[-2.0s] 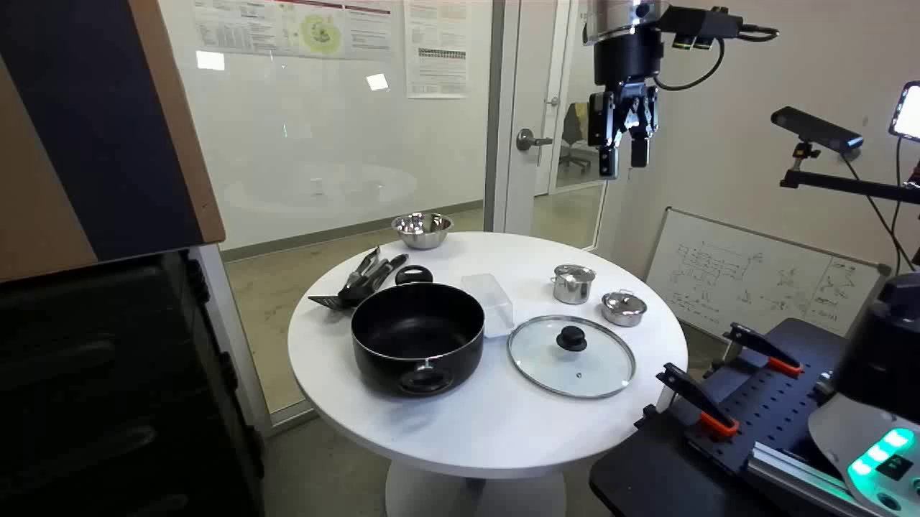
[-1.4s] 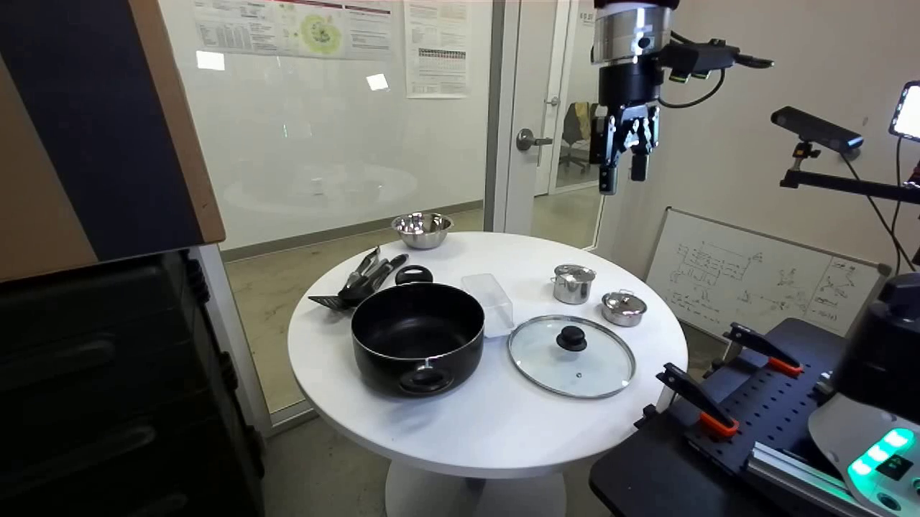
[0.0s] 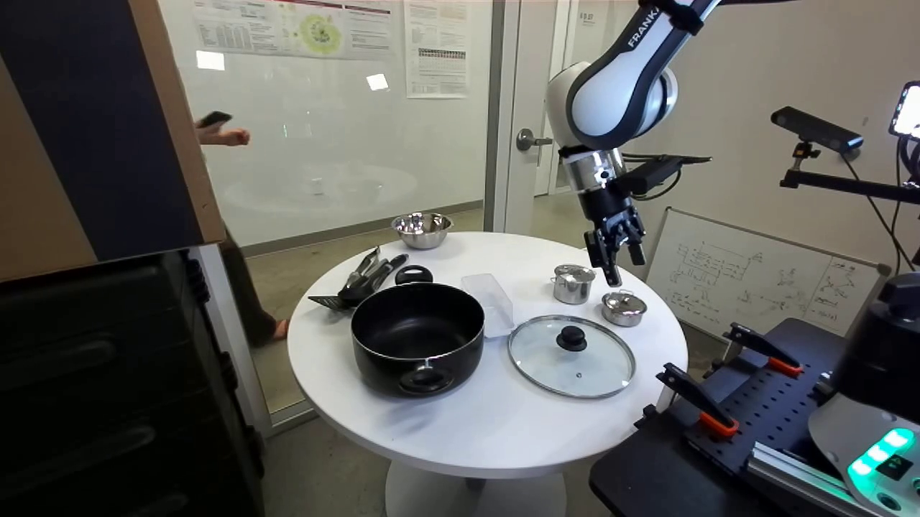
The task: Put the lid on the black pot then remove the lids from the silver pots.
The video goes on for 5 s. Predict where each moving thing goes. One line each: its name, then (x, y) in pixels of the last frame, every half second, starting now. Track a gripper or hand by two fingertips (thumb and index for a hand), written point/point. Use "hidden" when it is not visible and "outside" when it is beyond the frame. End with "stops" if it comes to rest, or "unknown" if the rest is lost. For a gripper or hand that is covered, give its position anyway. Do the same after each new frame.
human hand: (244, 132)/(249, 138) outside outside outside outside (552, 105)/(550, 108) (555, 108)/(551, 112) (550, 106)/(548, 111) outside outside outside
gripper: (638, 264)/(617, 285) (623, 281)/(601, 301) (604, 304)/(581, 324) (588, 321)/(564, 340) (578, 331)/(556, 348) (567, 336)/(558, 342) (571, 329)/(552, 343) (588, 330)/(563, 350) (593, 333)/(578, 345) (596, 328)/(576, 342) (597, 322)/(570, 340)

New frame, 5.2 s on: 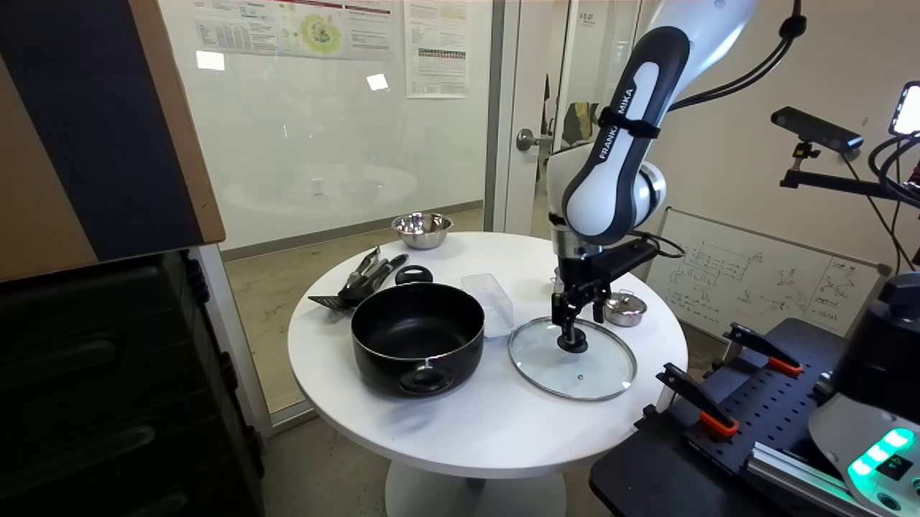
glass lid with black knob: (572, 358) (572, 357) (572, 356) (574, 347) (576, 336) (557, 323) (516, 306) (490, 297) (492, 312) (483, 333) (450, 326)
gripper: (597, 322)/(570, 341) (593, 327)/(568, 344) (583, 335)/(569, 346) (581, 335)/(567, 346) (587, 323)/(574, 333) (581, 300)/(569, 310) (535, 284)/(521, 294) (501, 271)/(484, 279) (507, 283)/(490, 291) (504, 316)/(487, 325) (468, 306)/(451, 314)

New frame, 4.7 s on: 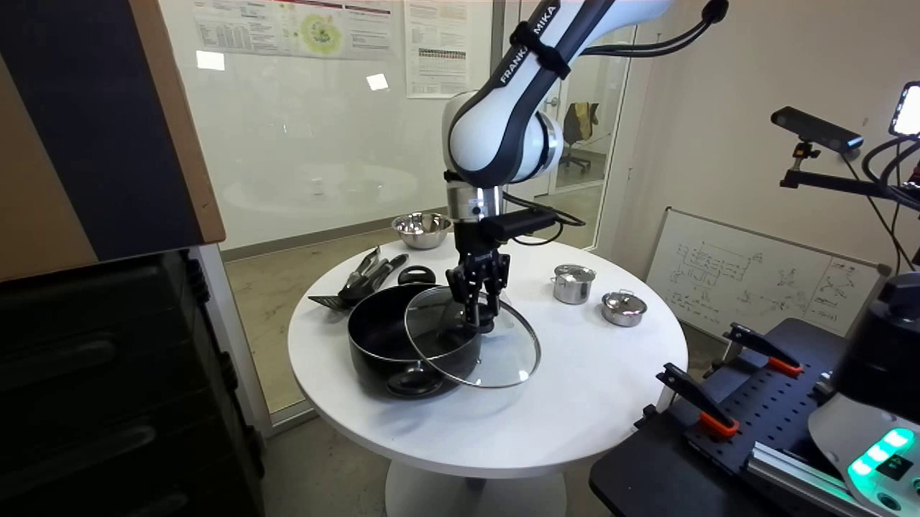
glass lid with black knob: (473, 336) (438, 321) (417, 292) (422, 298) (418, 302) (413, 306) (409, 309) (411, 311) (413, 320) stops
gripper: (493, 314)/(475, 323) (458, 297)/(440, 305) (439, 268)/(421, 274) (443, 274)/(425, 281) (435, 286)/(416, 293) (426, 288)/(407, 295) (428, 287)/(410, 294) (430, 289)/(412, 296) (435, 283)/(404, 294) (435, 276)/(399, 287) (445, 246)/(410, 255)

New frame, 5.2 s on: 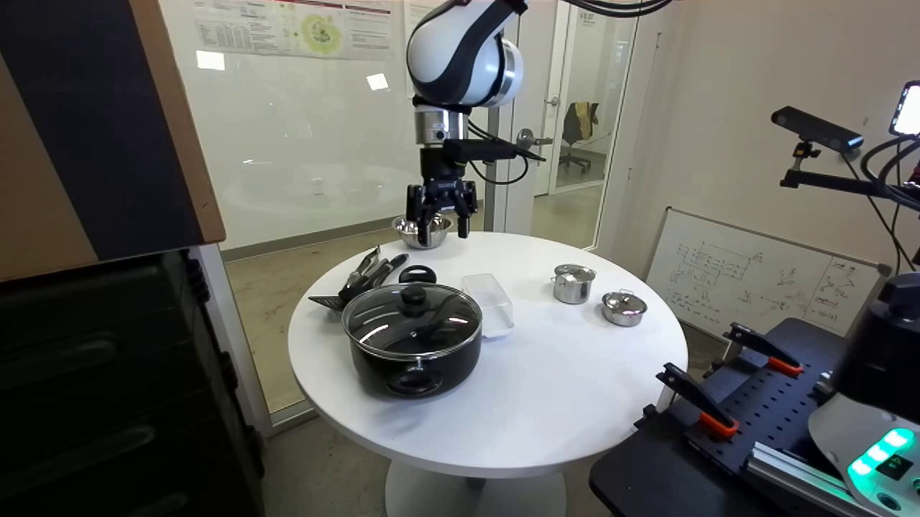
gripper: (463, 238)/(428, 247) (513, 237)/(479, 242) (554, 237)/(520, 239) (568, 239)/(535, 244) (578, 241)/(545, 246) (639, 250)/(605, 253) (654, 271)/(619, 274) (656, 284)/(621, 288) (651, 283)/(616, 285) (646, 287)/(611, 290) (644, 290)/(610, 293)

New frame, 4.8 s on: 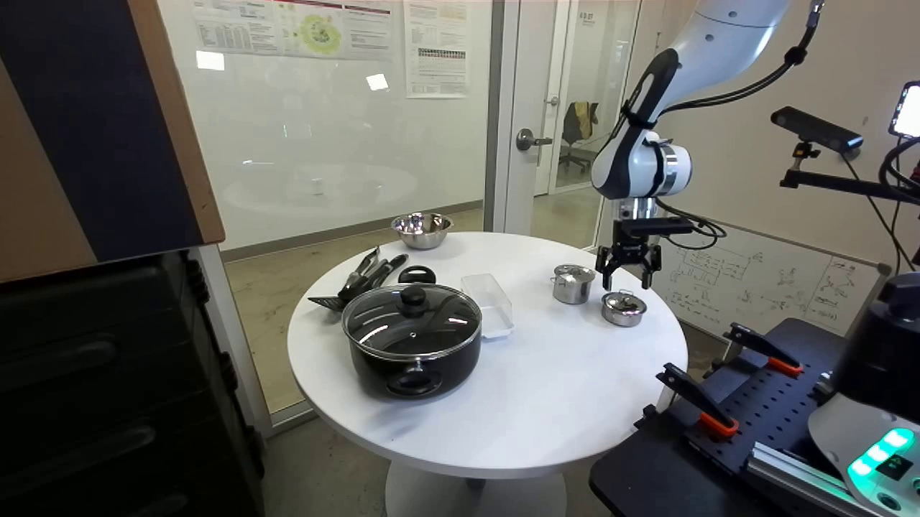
small silver lid: (624, 302) (624, 302) (624, 302) (623, 303) (611, 294) (599, 286) (602, 323) (620, 343) stops
gripper: (645, 289)/(610, 291) (643, 293)/(609, 296) (638, 299)/(614, 300) (629, 300)/(622, 300) (618, 292)/(612, 292) (604, 279)/(597, 279) (608, 317)/(602, 318) (625, 336)/(619, 339) (630, 335)/(610, 345) (620, 299)/(586, 303) (609, 256)/(573, 250)

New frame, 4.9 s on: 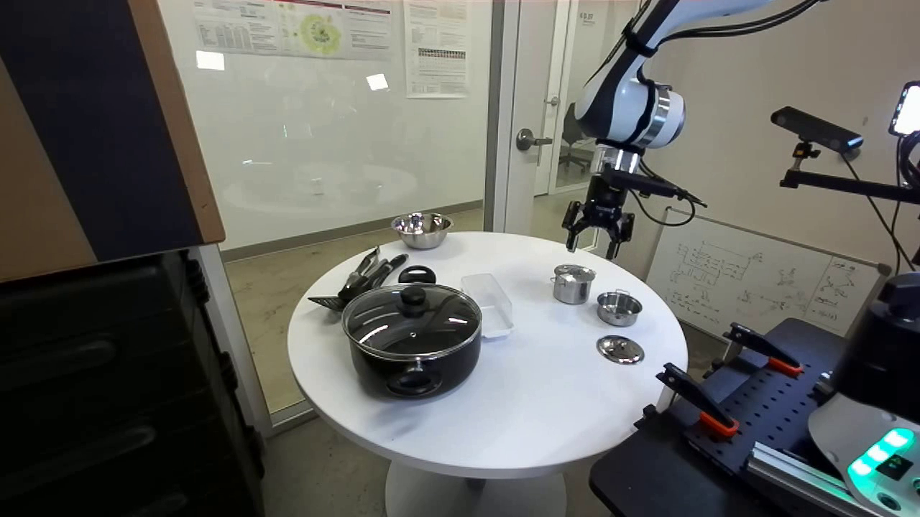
gripper: (609, 260)/(574, 255) (606, 242)/(572, 234) (602, 250)/(571, 242) (597, 261)/(568, 254) (591, 272)/(563, 266) (580, 273)/(568, 270) (573, 266)/(572, 266) (575, 271)/(569, 270) (583, 271)/(558, 266) (582, 272)/(557, 267) (572, 273)/(566, 272)

